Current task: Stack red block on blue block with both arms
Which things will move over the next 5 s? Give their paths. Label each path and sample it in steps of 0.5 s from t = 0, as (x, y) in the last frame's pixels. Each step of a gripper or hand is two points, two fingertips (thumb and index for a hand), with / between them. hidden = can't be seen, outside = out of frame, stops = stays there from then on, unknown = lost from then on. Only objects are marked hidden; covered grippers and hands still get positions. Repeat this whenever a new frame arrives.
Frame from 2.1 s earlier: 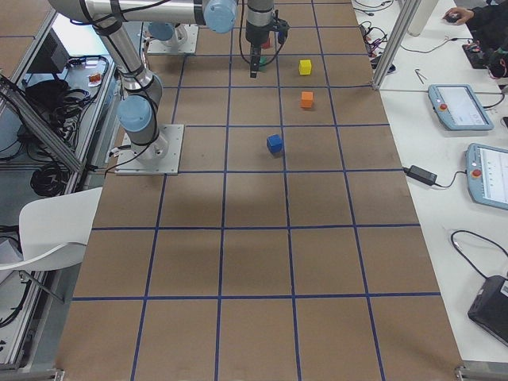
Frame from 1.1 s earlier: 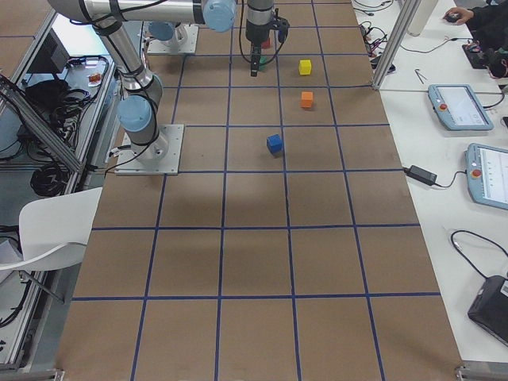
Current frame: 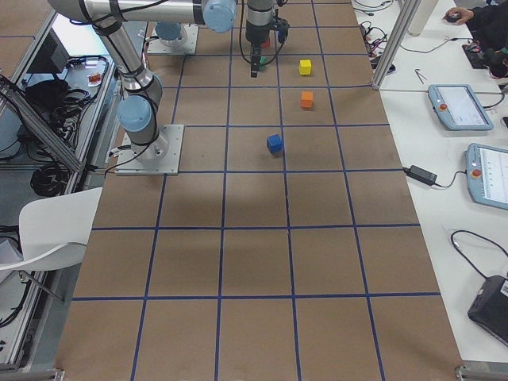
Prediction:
red block: (265, 42) (265, 42) (269, 36) (274, 47) (280, 63) (282, 75) (280, 82) stops
robot's left gripper: (260, 25)/(263, 34) (258, 35)/(262, 45) (264, 34)/(266, 40) (275, 37)/(275, 43) (280, 57)/(280, 64) (277, 74)/(277, 81) (279, 65)/(279, 76) (282, 22)/(281, 32) outside/(271, 1) outside outside
robot's right gripper: (255, 62)/(254, 77) (255, 61)/(254, 77) (255, 61)/(255, 76) (256, 59)/(256, 74) (254, 58)/(253, 74) (254, 59)/(253, 75) (252, 61)/(251, 77) (253, 63)/(252, 79) (255, 68)/(252, 84) (257, 69)/(255, 85) (271, 64)/(268, 81)

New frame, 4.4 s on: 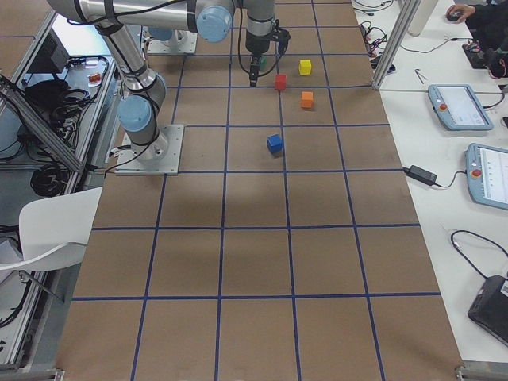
red block: (280, 82) (280, 82) (280, 82) (280, 82) (280, 82) (280, 82) (280, 82) (283, 80) (286, 76) (289, 89) (287, 117)
human hand: (456, 22)/(447, 16) (455, 20)/(446, 14) (454, 19)/(444, 12) (453, 17)/(443, 10) (444, 19)/(437, 11) (439, 17)/(435, 9) (439, 12)/(436, 6) outside outside outside outside
robot's right gripper: (256, 70)/(253, 86) (268, 64)/(264, 81) (278, 62)/(277, 78) (278, 65)/(278, 79) (280, 64)/(278, 77) (280, 68)/(279, 81) (278, 75)/(277, 87) (279, 79)/(278, 87) (284, 73)/(282, 81) (288, 85)/(287, 94) (285, 113)/(287, 124)

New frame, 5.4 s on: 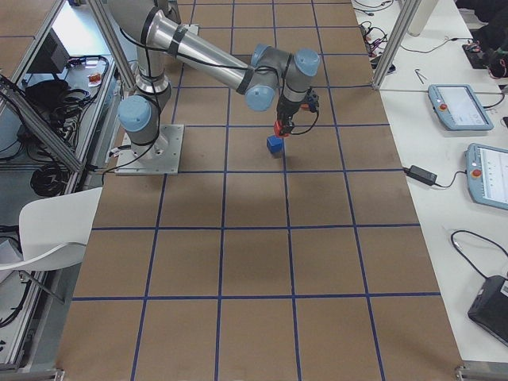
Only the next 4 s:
human hand: outside outside outside (456, 12)/(445, 7) (457, 20)/(445, 15) (458, 28)/(445, 23) (457, 33)/(444, 28) (452, 33)/(440, 27) (446, 31)/(435, 25)
robot's right gripper: (278, 125)/(281, 135) (274, 131)/(278, 141) (272, 132)/(275, 142) (272, 131)/(275, 142) (272, 119)/(277, 136) (266, 88)/(269, 106) (263, 64)/(262, 79) (259, 55)/(259, 70) (259, 55)/(259, 70)

